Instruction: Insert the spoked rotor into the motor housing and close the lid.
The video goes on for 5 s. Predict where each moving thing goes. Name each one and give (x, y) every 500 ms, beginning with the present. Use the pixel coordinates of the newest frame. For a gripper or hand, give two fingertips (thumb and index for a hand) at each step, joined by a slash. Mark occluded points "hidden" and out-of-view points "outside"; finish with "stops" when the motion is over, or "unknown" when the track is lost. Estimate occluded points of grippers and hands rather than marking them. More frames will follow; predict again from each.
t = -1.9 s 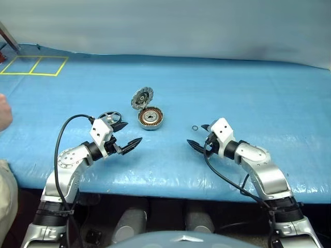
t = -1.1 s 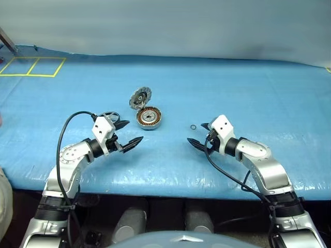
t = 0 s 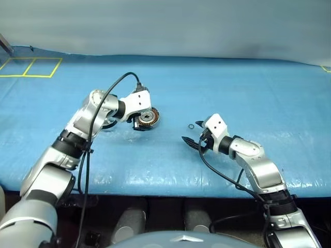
motor housing with hinged lid: (144, 109) (142, 109) (142, 109) (142, 109) (142, 109) (142, 109) (142, 108) (142, 108) (142, 109) (141, 109) (151, 116)
left gripper: (148, 109)/(148, 129) (146, 110)/(136, 125) (148, 112)/(134, 130) (148, 114)/(134, 132) (147, 116)/(134, 130) (147, 117)/(134, 131) (148, 115)/(136, 130) (150, 116)/(138, 132) (148, 119)/(141, 129) (145, 120)/(140, 129) (149, 127)/(144, 136)

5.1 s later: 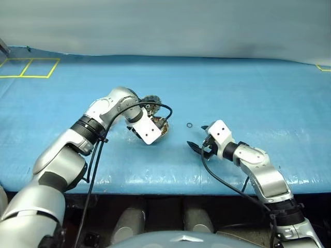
motor housing with hinged lid: (154, 118) (157, 123) (152, 132) (154, 131) (156, 129) stops
left gripper: (151, 129)/(145, 137) (154, 131)/(146, 137) (148, 137)/(141, 144) (149, 135)/(136, 144) (147, 132)/(130, 145) (145, 130)/(132, 150) (146, 142)/(145, 167) (145, 120)/(155, 139) (142, 121)/(154, 138) (142, 123)/(154, 141) (144, 129)/(154, 148)
right gripper: (201, 127)/(187, 141) (204, 127)/(188, 141) (204, 125)/(188, 139) (203, 125)/(188, 139) (203, 125)/(188, 139) (202, 125)/(187, 138) (198, 123)/(183, 136) (196, 122)/(180, 132) (194, 123)/(181, 128) (191, 123)/(181, 127) (188, 123)/(184, 126)
human hand: outside outside outside outside outside outside (0, 129)/(1, 126) (1, 106)/(3, 102) (1, 104)/(5, 101) (1, 106)/(4, 103) (1, 112)/(3, 109)

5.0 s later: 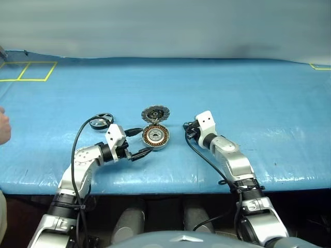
small metal ring washer: (186, 125) (185, 127) (163, 130) (152, 134) stops
left gripper: (144, 129)/(154, 148) (143, 133)/(154, 152) (141, 134)/(151, 153) (139, 135)/(149, 154) (139, 135)/(149, 154) (139, 135)/(149, 153) (139, 135)/(150, 153) (139, 136)/(150, 154) (139, 136)/(150, 154) (137, 133)/(148, 150) (129, 128)/(142, 143)
right gripper: (188, 123)/(184, 126) (187, 126)/(184, 128) (165, 127)/(161, 131) (154, 132)/(150, 135) (155, 131)/(150, 137) (157, 130)/(148, 138) (155, 131)/(151, 136) stops

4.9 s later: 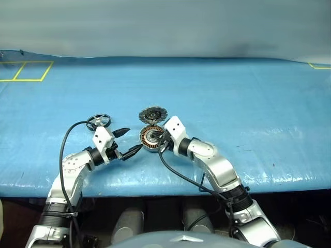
spoked rotor: (98, 122) (98, 122) (98, 122) (96, 122) (92, 125) (94, 126) (93, 125) (92, 125) (93, 125) (95, 124) (96, 124)
left gripper: (130, 129)/(143, 144) (122, 125)/(137, 138) (106, 115)/(123, 126) (88, 108)/(98, 125) (86, 112)/(89, 130) (90, 116)/(92, 134) (90, 111)/(92, 129) (90, 116)/(91, 134) (92, 116)/(92, 134) (92, 117)/(95, 135) (94, 118)/(97, 137)
right gripper: (153, 133)/(151, 135) (153, 132)/(151, 135) (155, 132)/(153, 134) (151, 135)/(150, 136) (149, 139)/(148, 141) stops

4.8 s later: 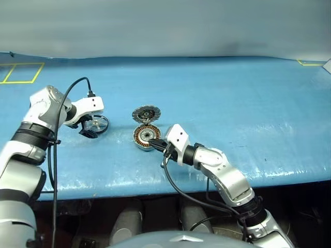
left gripper: (94, 118)/(98, 137) (94, 118)/(97, 136) (94, 118)/(96, 136) (94, 117)/(96, 134) (95, 116)/(97, 132) (96, 115)/(99, 130) (97, 112)/(99, 125) (97, 111)/(101, 124) (96, 115)/(100, 126) (96, 119)/(99, 128) (100, 123)/(102, 132)

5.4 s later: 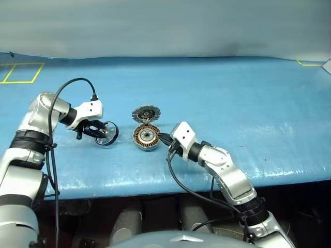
spoked rotor: (107, 134) (113, 132) (124, 130) (135, 130) (142, 129) (143, 130) (144, 131) (147, 134) stops
left gripper: (106, 128)/(107, 136) (112, 125)/(113, 135) (123, 123)/(123, 133) (134, 123)/(134, 133) (141, 122)/(140, 132) (142, 123)/(141, 133) (143, 124)/(142, 134) (142, 126)/(139, 140) (137, 129)/(135, 144) (129, 135)/(131, 149) (129, 130)/(133, 143)
right gripper: (158, 133)/(157, 135) (164, 132)/(163, 133) (169, 133)/(168, 134) (172, 134)/(171, 136) (169, 135)/(168, 136) (169, 135)/(168, 136) (169, 134)/(168, 136) (167, 132)/(166, 134) (162, 130)/(161, 131) (149, 131)/(148, 132) (143, 135)/(142, 137)

